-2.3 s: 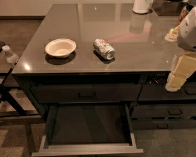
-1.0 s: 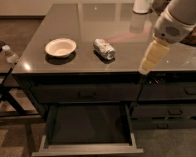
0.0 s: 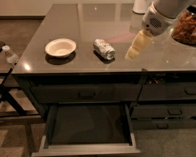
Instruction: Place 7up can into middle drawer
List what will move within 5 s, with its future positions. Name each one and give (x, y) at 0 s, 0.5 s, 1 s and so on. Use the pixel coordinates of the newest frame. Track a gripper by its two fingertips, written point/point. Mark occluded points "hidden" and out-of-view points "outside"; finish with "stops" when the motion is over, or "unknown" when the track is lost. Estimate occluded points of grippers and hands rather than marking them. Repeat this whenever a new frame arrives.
robot gripper with yellow fingers: (128, 59)/(141, 32) (108, 45)/(124, 30) (103, 44)/(119, 30) (97, 45)/(116, 32) (95, 48)/(115, 35) (94, 52)/(114, 39) (93, 54)/(113, 41) (92, 56)/(113, 44) (92, 57)/(112, 46) (96, 58)/(109, 48) (98, 57)/(107, 49)

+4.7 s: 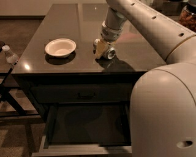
silver 7up can: (104, 49) (104, 49) (105, 49) (109, 52) (110, 58) (112, 63) (115, 76) (115, 80) (116, 91) (117, 102) (113, 114)
robot gripper with yellow fingers: (97, 58)/(108, 49) (99, 56)/(107, 49) (100, 56)/(107, 49) (103, 59)/(111, 52) (105, 66)/(113, 58) (107, 72)/(115, 64) (109, 85)/(117, 77) (109, 89)/(118, 81) (109, 100)/(119, 92) (110, 111)/(119, 102) (105, 123)/(115, 115)

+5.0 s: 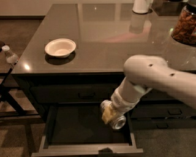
silver 7up can: (113, 114) (107, 120) (105, 122) (102, 124) (100, 125) (98, 126) (92, 129) (89, 129) (88, 128) (86, 129) (86, 130)
robot gripper with yellow fingers: (105, 123)/(115, 115) (100, 128)/(110, 121) (98, 129)/(107, 122) (95, 130)/(105, 124) (93, 130)/(103, 125) (91, 131)/(101, 126) (86, 133)/(96, 129) (83, 133)/(93, 129) (81, 132)/(91, 128) (80, 133)/(90, 129) (80, 134)/(89, 130)

